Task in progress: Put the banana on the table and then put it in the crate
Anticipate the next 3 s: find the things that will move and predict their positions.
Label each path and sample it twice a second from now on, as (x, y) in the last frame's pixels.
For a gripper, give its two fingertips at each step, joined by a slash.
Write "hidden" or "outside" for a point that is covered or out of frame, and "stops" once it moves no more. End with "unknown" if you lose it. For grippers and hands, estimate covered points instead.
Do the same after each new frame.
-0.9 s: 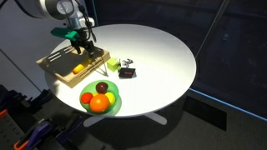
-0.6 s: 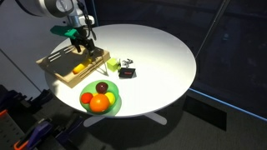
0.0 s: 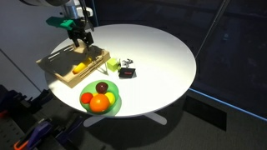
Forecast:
gripper: (90, 51)/(79, 47) (88, 46)/(77, 42) (84, 42)/(73, 38) (78, 38)/(67, 35) (72, 33)/(61, 30) (67, 26)/(56, 23) (63, 21)/(52, 18)

